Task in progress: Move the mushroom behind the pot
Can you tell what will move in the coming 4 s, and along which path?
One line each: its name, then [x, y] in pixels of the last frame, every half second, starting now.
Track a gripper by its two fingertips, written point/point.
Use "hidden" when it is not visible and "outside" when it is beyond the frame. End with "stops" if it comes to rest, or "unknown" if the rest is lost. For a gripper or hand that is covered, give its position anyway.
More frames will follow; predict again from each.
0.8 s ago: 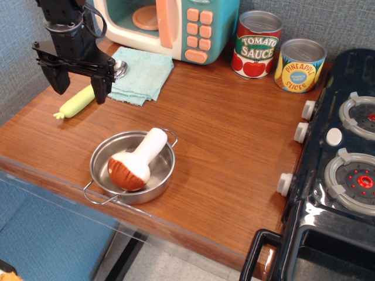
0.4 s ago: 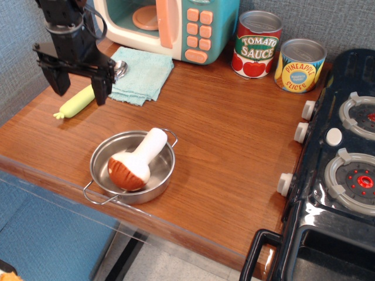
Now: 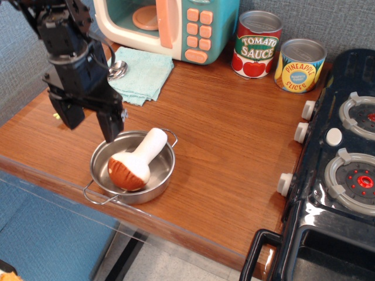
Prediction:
toy mushroom with brown cap and white stem: [137, 160] [137, 160] [138, 157] [141, 151] [148, 114] [176, 72] [192, 84] [201, 97] [203, 105]
black robot gripper: [72, 129]/[110, 142] [83, 155]/[120, 174] [94, 172]/[128, 193] [103, 171]/[128, 185] [116, 137]/[132, 144] [149, 94]/[166, 99] [168, 98]/[194, 105] [170, 88]/[204, 97] [160, 75]/[199, 85]

